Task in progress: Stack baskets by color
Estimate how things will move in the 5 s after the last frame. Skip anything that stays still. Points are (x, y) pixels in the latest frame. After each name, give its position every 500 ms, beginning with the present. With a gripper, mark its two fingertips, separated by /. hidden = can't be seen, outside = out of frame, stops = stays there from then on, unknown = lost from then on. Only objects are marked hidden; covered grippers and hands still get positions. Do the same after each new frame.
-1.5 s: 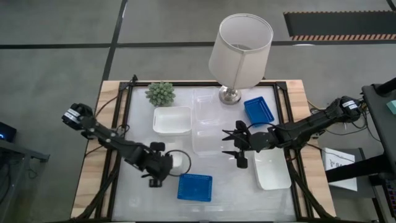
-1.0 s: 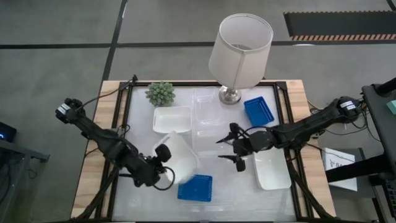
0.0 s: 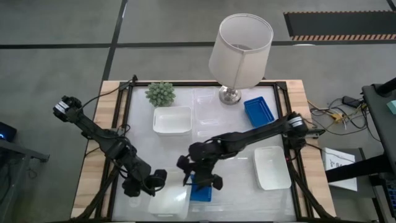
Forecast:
white plastic basket: (170, 195) (171, 192) (172, 190) (173, 188) (176, 159) (178, 133) (175, 123) (172, 113) stops
robot's left gripper: (154, 196)/(154, 196) (155, 190)/(155, 190) (156, 189)/(156, 189) (163, 181)/(160, 183) (158, 156)/(155, 160) (148, 113)/(150, 118) (137, 101)/(141, 105) (136, 101)/(141, 105) (139, 103)/(143, 107) (152, 118)/(154, 123) (151, 117)/(153, 122)
robot's right gripper: (193, 192)/(184, 186) (189, 194)/(179, 190) (187, 194)/(186, 194) (188, 192)/(188, 192) (185, 176)/(185, 176) (181, 146)/(181, 146) (175, 125)/(175, 125) (166, 125)/(166, 125) (169, 122)/(169, 122) stops

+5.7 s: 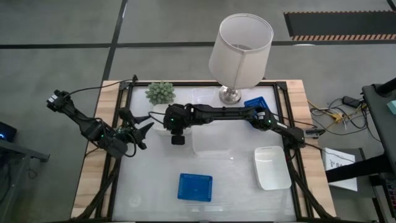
blue perforated basket: (195, 188) (195, 188) (195, 188) (195, 188) (195, 188) (195, 188) (195, 188) (196, 187) (201, 182) (205, 178) (204, 177)
robot's left gripper: (151, 117)/(153, 122) (152, 117)/(154, 123) (165, 134)/(165, 140) (171, 138)/(171, 144) (172, 141)/(173, 147) (184, 177)/(182, 183) (190, 172)/(189, 178) (191, 175)/(191, 176) (202, 172)/(202, 172) (204, 168)/(204, 168) (204, 169)/(204, 169)
robot's right gripper: (169, 129)/(170, 125) (174, 133)/(174, 127) (198, 152)/(197, 148) (225, 143)/(226, 140) (238, 139)/(240, 134) (226, 151)/(226, 144) (227, 170)/(225, 163) (229, 175)/(228, 168) (219, 178)/(218, 166) (211, 172)/(211, 163) (208, 167)/(208, 167)

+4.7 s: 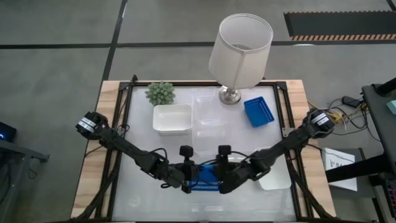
blue perforated basket: (205, 178) (204, 177) (211, 160) (226, 129) (249, 109) (255, 106) (256, 107) (258, 108) stops
robot's left gripper: (204, 168)/(204, 168) (204, 168)/(203, 172) (194, 154)/(193, 162) (182, 141)/(182, 150) (177, 138)/(178, 147) stops
robot's right gripper: (209, 170)/(209, 164) (209, 166)/(209, 166) (216, 155)/(216, 155) (235, 126)/(235, 126) (261, 105)/(261, 105) (266, 104)/(266, 104) (265, 103)/(267, 102) (267, 104)/(269, 103) (268, 107)/(268, 107) (267, 102)/(267, 102) (268, 106)/(268, 106)

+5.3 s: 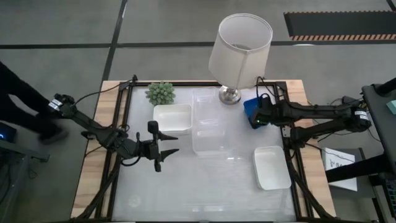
clear plastic basket: (207, 106) (207, 106) (207, 106) (207, 106) (207, 106) (207, 106) (207, 106) (206, 105) (204, 104) (196, 106) (197, 131)
robot's left gripper: (178, 139)/(179, 148) (183, 142)/(184, 151) (178, 135)/(179, 144) (168, 122)/(171, 130) (165, 122)/(167, 130) (164, 120)/(166, 129) (164, 120)/(166, 129) (164, 121)/(166, 129) (164, 121)/(166, 129) (164, 121)/(166, 129) (170, 133)/(170, 142)
robot's right gripper: (261, 110)/(261, 110) (241, 123)/(241, 123) (227, 124)/(228, 121) (220, 114)/(227, 111) (218, 109)/(224, 107) (216, 111)/(221, 110) (217, 110)/(218, 110) (217, 107)/(217, 107) (218, 107)/(218, 107) (217, 107)/(217, 107) (215, 123)/(215, 123)

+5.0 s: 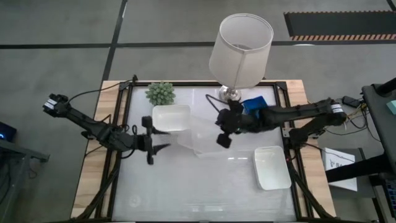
clear plastic basket: (197, 131) (213, 131) (212, 127) (207, 122) (207, 121) (208, 121) (202, 149) (183, 178) (182, 182) (181, 186) (184, 188)
robot's left gripper: (170, 133)/(170, 142) (183, 150)/(182, 160) (202, 151)/(202, 161) (211, 143)/(209, 154) (212, 138)/(211, 147) (211, 143)/(211, 143) (197, 167)/(196, 167) (165, 185)/(165, 185) (160, 192)/(160, 192) (164, 191)/(164, 191) (167, 190)/(167, 190)
robot's right gripper: (215, 123)/(215, 123) (223, 118)/(223, 118) (220, 117)/(220, 117) (221, 110)/(221, 110) (221, 109)/(221, 109) (218, 111)/(218, 111) (219, 129)/(219, 121) (217, 160)/(211, 151) (202, 174)/(195, 167) (199, 180)/(194, 176) (202, 185)/(201, 185)

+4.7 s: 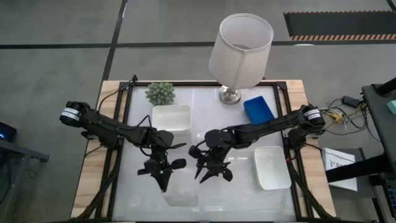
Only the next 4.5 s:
clear plastic basket: (181, 188) (186, 189) (187, 182) (201, 152) (209, 136) stops
robot's left gripper: (165, 191)/(165, 191) (170, 187)/(169, 187) (180, 172)/(171, 177) (177, 134)/(173, 143) (166, 109)/(168, 117) (162, 101)/(165, 110) (163, 101)/(166, 110) (164, 101)/(167, 110) (166, 102)/(169, 112) (169, 103)/(172, 113)
robot's right gripper: (199, 182)/(195, 179) (202, 185)/(202, 185) (202, 180)/(202, 180) (200, 156)/(200, 156) (213, 142)/(213, 142) (209, 146)/(209, 146) stops

